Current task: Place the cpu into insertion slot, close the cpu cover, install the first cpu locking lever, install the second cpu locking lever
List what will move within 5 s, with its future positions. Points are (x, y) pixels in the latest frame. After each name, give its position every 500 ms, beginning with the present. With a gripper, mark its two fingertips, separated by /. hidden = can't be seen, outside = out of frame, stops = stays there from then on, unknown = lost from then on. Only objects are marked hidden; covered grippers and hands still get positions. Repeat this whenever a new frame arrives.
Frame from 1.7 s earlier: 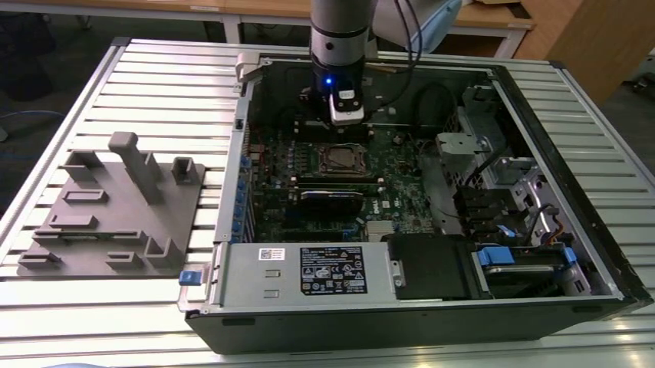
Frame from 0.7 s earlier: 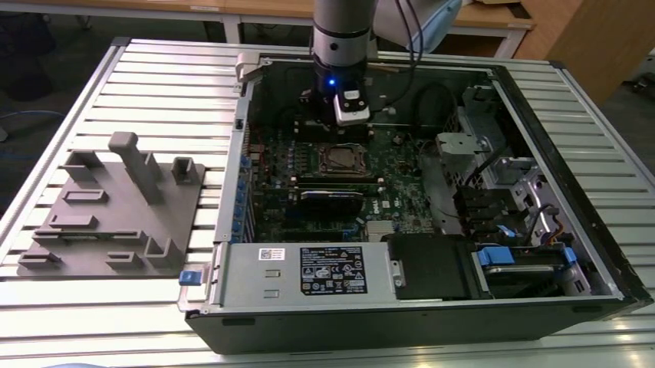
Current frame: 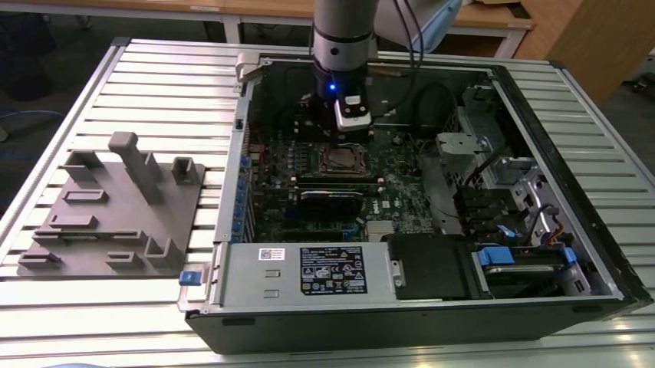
gripper: (335, 147)/(335, 147) (335, 151)/(335, 151) (335, 152)/(335, 152) (338, 152)/(338, 152) (341, 152)/(341, 152) stops

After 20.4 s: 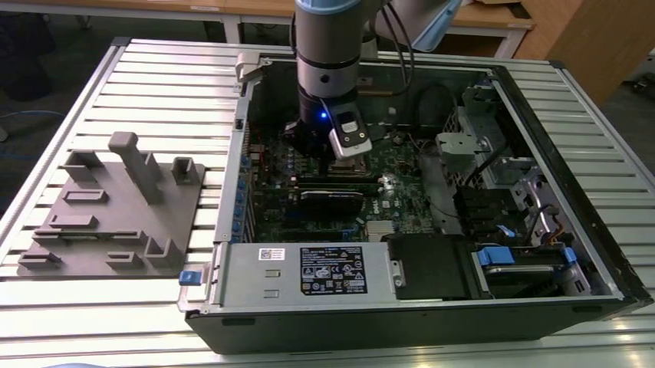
gripper: (323, 173)/(323, 173) (322, 172)/(322, 172) (320, 173)/(320, 173) (320, 171)/(320, 171) (319, 170)/(319, 170) (318, 171)/(318, 171) (318, 171)/(318, 171) (318, 171)/(318, 171) (319, 166)/(319, 166) (319, 158)/(319, 158) (320, 156)/(320, 156)

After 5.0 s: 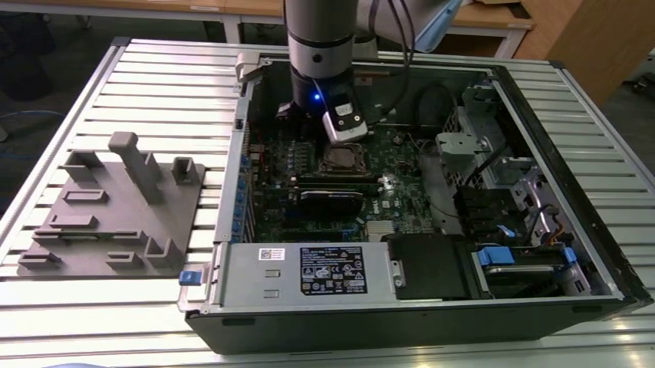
gripper: (320, 156)/(320, 156) (322, 154)/(322, 154) (328, 154)/(328, 154) (329, 157)/(329, 157) (329, 158)/(329, 158) (329, 161)/(329, 161) (328, 165)/(328, 165) (325, 168)/(325, 168) (322, 171)/(322, 171) stops

